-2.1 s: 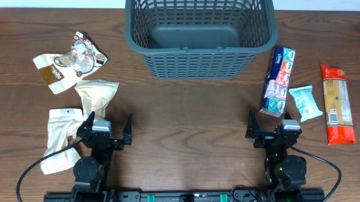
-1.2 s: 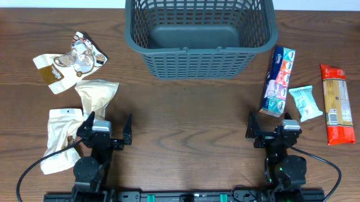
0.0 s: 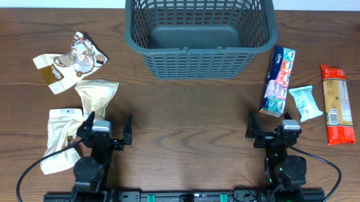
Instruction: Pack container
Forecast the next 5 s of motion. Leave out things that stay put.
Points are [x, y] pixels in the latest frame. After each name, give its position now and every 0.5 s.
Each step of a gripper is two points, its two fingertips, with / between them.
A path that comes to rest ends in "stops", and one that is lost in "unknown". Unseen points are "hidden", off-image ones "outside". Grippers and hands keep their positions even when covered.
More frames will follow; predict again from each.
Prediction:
multicoloured Kleenex tissue multipack: [277, 81] [277, 81] [277, 81] [277, 81] [277, 81] [277, 81] [277, 81] [277, 81] [278, 80] [290, 51] [280, 17]
robot's left gripper: [95, 112]/[126, 116] [96, 113]/[125, 115] [97, 115]/[125, 115] [94, 110]/[123, 109] stops
robot's right gripper: [253, 113]/[282, 113] [259, 110]/[287, 113] [302, 75]/[336, 85] [301, 64]/[332, 75] [287, 69]/[310, 79] [268, 73]/[290, 80] [263, 77]/[284, 83] [268, 77]/[281, 81] [276, 77]/[278, 78] [331, 19]/[334, 20] outside

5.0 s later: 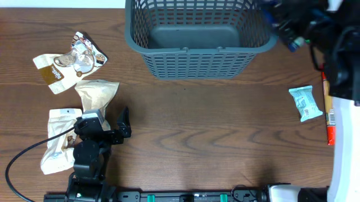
multicoloured Kleenex tissue multipack: [280, 17] [200, 16] [204, 45] [201, 49] [197, 57] stops
robot's right gripper: outside [197, 15]/[199, 10] [200, 52]/[201, 49] [197, 57]/[206, 34] [241, 1]/outside [328, 45]/outside [308, 91]/[346, 95] [293, 123]/[329, 128] [289, 111]/[317, 111] [306, 92]/[335, 88] [296, 100]/[320, 97]

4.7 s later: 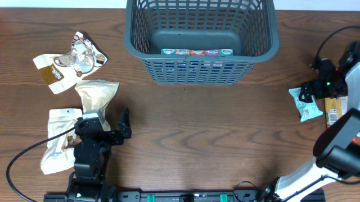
small teal wipes packet: [305, 103] [305, 103] [305, 103] [303, 104] [309, 53] [287, 25] [222, 31] [208, 56] [208, 67] stops
robot's right gripper: [302, 97]/[328, 93] [293, 102]/[317, 98] [295, 104]/[308, 102] [300, 102]/[300, 102] [298, 77]/[298, 77] outside [212, 28]/[212, 28] [207, 61]/[212, 43] [231, 33]/[248, 5] [350, 49]/outside outside

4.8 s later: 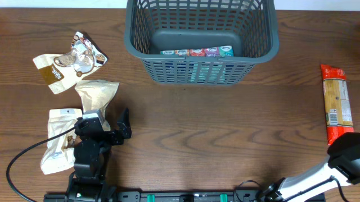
red spaghetti packet: [337, 104] [337, 104] [337, 104] [337, 104] [337, 104] [337, 104] [335, 102] [331, 95] [327, 73] [327, 24] [262, 6]
robot's right gripper: outside [343, 96]/outside [323, 92]/[348, 93] [322, 97]/[346, 98] [329, 100]/[354, 103] [324, 105]/[347, 109] [328, 107]/[339, 109] [326, 100]/[327, 100] [328, 75]/[329, 75] [324, 16]/[325, 16] outside

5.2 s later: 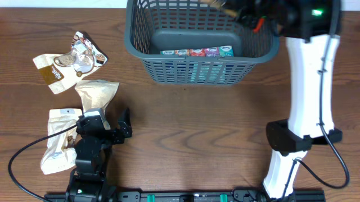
red spaghetti packet: [228, 8] [199, 35] [194, 37] stops
robot's left gripper: [96, 112]/[124, 110] [96, 112]/[124, 110] [96, 112]/[124, 110] [56, 115]/[90, 105] [39, 107]/[75, 96] [44, 102]/[79, 93] [63, 92]/[93, 87] [75, 95]/[102, 91] [82, 101]/[108, 98] [86, 103]/[112, 101] [96, 104]/[101, 103]
robot's right gripper: [219, 5]/[220, 4] [204, 41]/[205, 38] [202, 31]/[206, 14] outside [315, 3]/[350, 1] [314, 3]/[348, 2] [307, 6]/[342, 4] [307, 6]/[342, 3] [307, 8]/[341, 5] stops

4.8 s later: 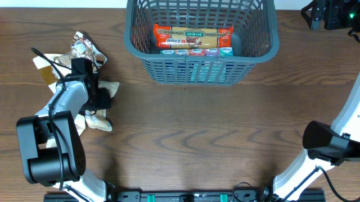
plain beige pouch: [98, 104] [91, 93] [87, 71] [107, 22] [178, 19] [187, 33] [191, 40] stops
robot's left gripper: [92, 103]/[107, 101] [97, 106]/[98, 106] [70, 65]/[71, 65] outside [193, 7]/[193, 8] [189, 26]/[194, 39] outside/[180, 21] [46, 47]/[90, 59] [30, 100]/[75, 99] [40, 141]/[75, 132] [46, 142]/[76, 134]
robot's right gripper: [306, 11]/[340, 7] [305, 11]/[339, 8] [305, 13]/[338, 10] [306, 12]/[340, 8] [307, 13]/[341, 9] [306, 16]/[341, 11] stops

